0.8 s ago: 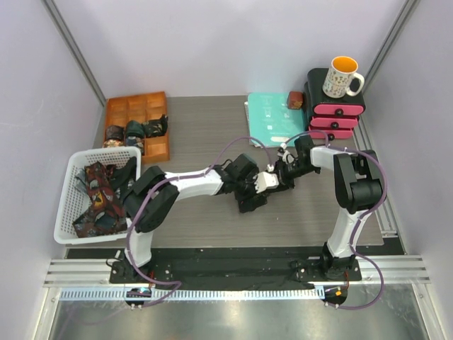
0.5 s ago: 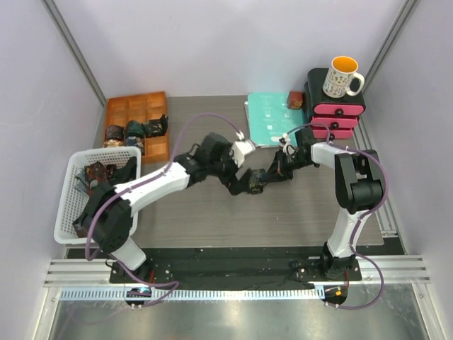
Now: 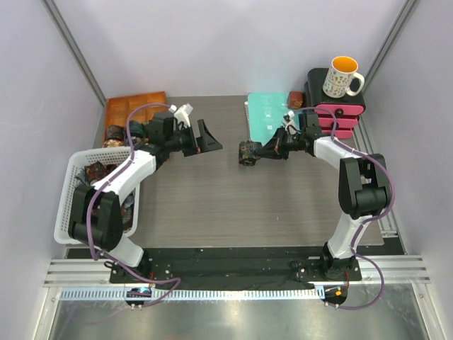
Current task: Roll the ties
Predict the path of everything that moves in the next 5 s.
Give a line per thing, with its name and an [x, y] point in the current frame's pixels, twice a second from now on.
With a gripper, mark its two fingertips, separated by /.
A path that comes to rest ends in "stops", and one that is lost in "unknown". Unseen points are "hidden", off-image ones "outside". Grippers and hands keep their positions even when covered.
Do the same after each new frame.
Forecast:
rolled dark patterned tie: [248, 153] [229, 132] [220, 132] [215, 132] [213, 132] [200, 137] [178, 142] [159, 141] [157, 142] [153, 145] [154, 145]
robot's left gripper: [205, 149]/[221, 145] [207, 142]/[217, 134] [210, 136]/[216, 126] [211, 135]/[216, 127] [213, 133]/[215, 128] [208, 136]/[209, 132] [174, 140]/[179, 138] [158, 142]/[163, 139] [155, 139]/[161, 136] [150, 144]/[156, 141] [153, 147]/[159, 144]
robot's right gripper: [257, 155]/[257, 155] [238, 135]/[238, 136] [227, 135]/[228, 136] [223, 135]/[223, 136] [222, 136]/[222, 137] [218, 130]/[223, 142] [226, 125]/[233, 138] stops

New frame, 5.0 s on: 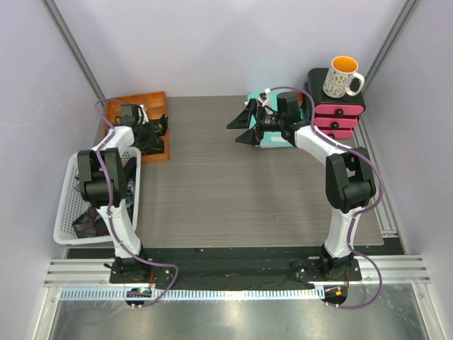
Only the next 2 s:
robot's left gripper: [153, 147]/[160, 145] [149, 147]/[164, 143] [143, 137]/[164, 134] [181, 116]/[203, 123] [171, 161]/[193, 167]
robot's right gripper: [227, 128]/[235, 140] [227, 127]/[235, 140] [228, 126]/[236, 139] [260, 125]/[272, 134] [276, 158]/[294, 160]

